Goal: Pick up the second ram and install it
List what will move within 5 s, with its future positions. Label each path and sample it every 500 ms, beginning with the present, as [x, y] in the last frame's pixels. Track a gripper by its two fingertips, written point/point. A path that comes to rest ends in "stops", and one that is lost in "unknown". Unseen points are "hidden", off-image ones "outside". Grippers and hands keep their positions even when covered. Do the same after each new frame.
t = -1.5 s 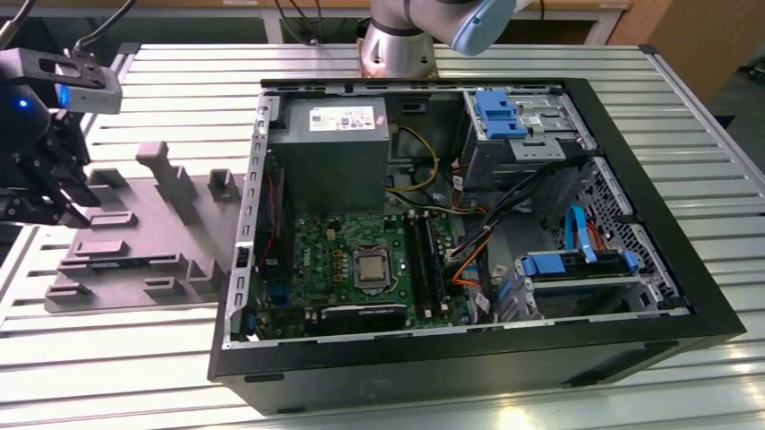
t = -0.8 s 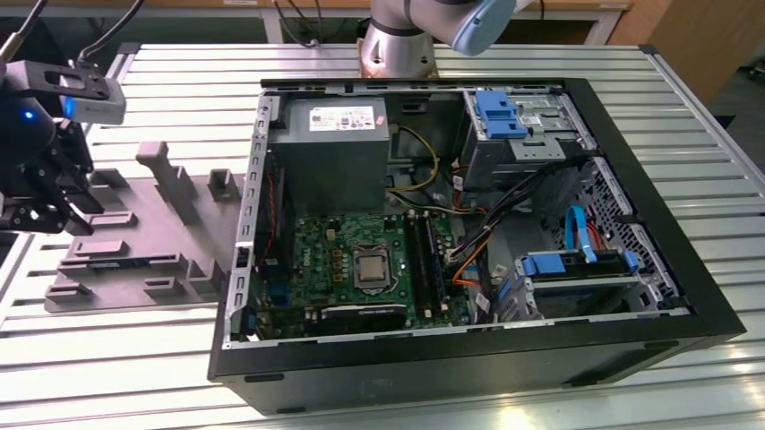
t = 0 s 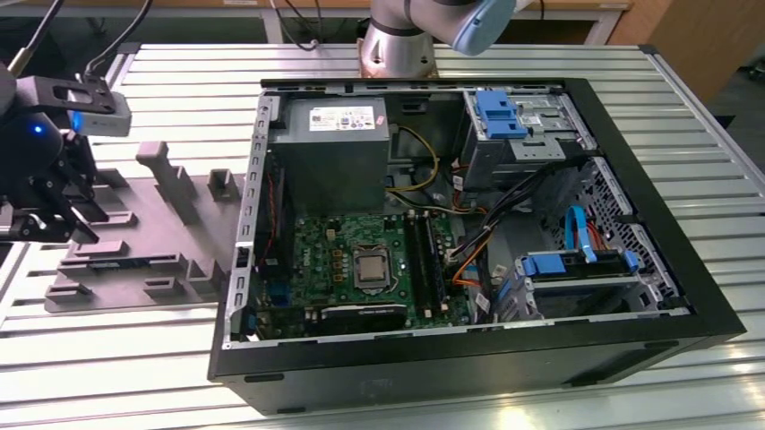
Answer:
gripper: [100, 223]/[91, 243] [103, 228]/[94, 248] [105, 232]/[96, 251] [105, 232]/[96, 252] [105, 232]/[96, 252] [105, 233]/[96, 252] [106, 233]/[97, 253] [108, 236]/[99, 256] [112, 240]/[103, 260] stops

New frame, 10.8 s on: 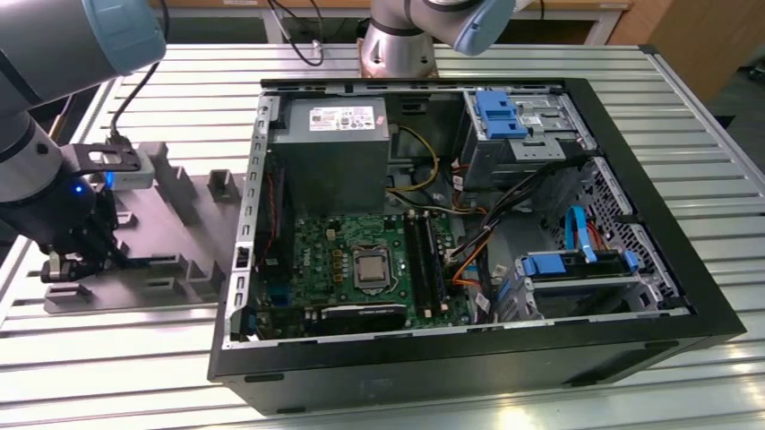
RAM stick: [119, 263] [119, 263] [117, 262] [111, 259] [105, 255] [100, 251] [94, 247] [90, 244] [86, 241] [77, 232] [64, 219]
gripper: [120, 266]/[119, 269] [120, 266]/[119, 269] [118, 265]/[117, 268] [115, 261]/[113, 264] [110, 257]/[109, 260] [106, 253]/[105, 256] [102, 249]/[101, 252] [98, 246]/[97, 249] [95, 242]/[93, 245] [82, 230]/[80, 233] [72, 221]/[71, 224]

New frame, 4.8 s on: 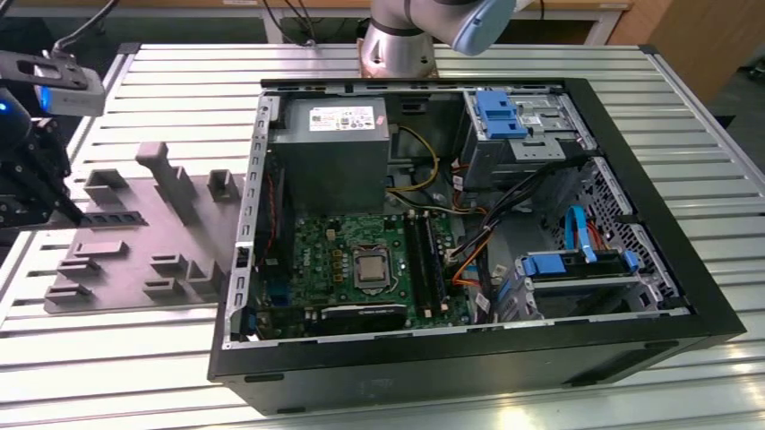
RAM stick: [67, 221] [60, 215] [53, 209] [45, 203] [40, 198] [35, 193] [30, 188] [36, 188] stops
gripper: [75, 224]/[74, 227] [68, 217]/[67, 220] [63, 212]/[61, 215] [56, 206]/[54, 209] [49, 199]/[48, 202] [41, 192]/[40, 195] [40, 190]/[38, 193] [40, 190]/[39, 193] [49, 191]/[48, 194] stops

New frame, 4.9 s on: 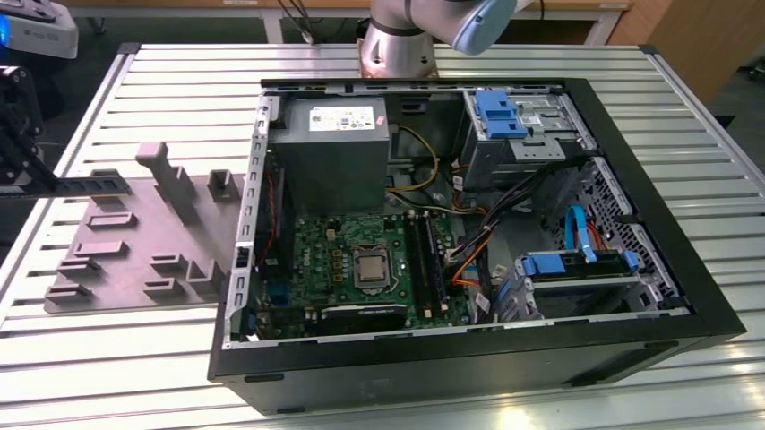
RAM stick: [39, 188] [31, 179] [20, 168] [7, 156] [4, 153] [4, 152] [7, 152] [11, 152] [15, 152] [18, 152] [22, 151]
gripper: [49, 191]/[47, 194] [42, 184]/[40, 187] [30, 172]/[28, 175] [19, 161]/[17, 164] [13, 155]/[11, 158] [13, 155]/[11, 158] [17, 155]/[15, 158] [22, 155]/[20, 158] [26, 155]/[24, 158] [29, 155]/[27, 158] [33, 154]/[31, 158]

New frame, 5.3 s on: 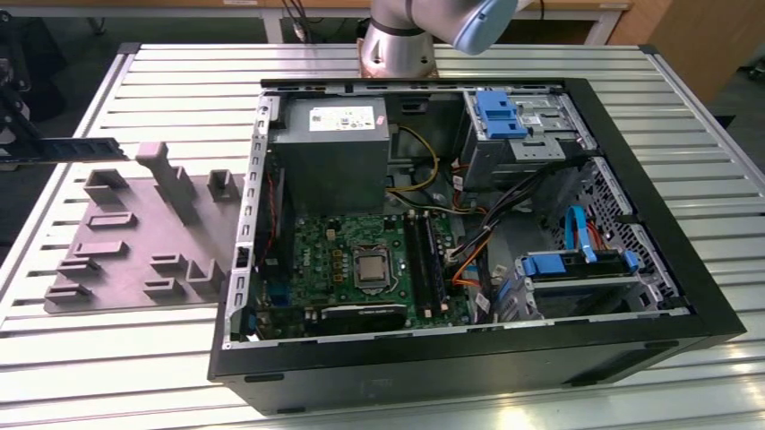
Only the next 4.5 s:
RAM stick: [24, 150] [28, 150] [33, 150] [37, 150] [41, 150] [46, 150] [49, 150] [53, 150] [58, 150] [61, 150]
gripper: [36, 154]/[34, 158] [41, 154]/[39, 157] [45, 154]/[43, 157] [51, 154]/[49, 157] [56, 154]/[54, 157] [61, 154]/[59, 157] [65, 154]/[63, 157] [68, 153]/[67, 157] [75, 153]/[73, 157] [77, 153]/[75, 156]

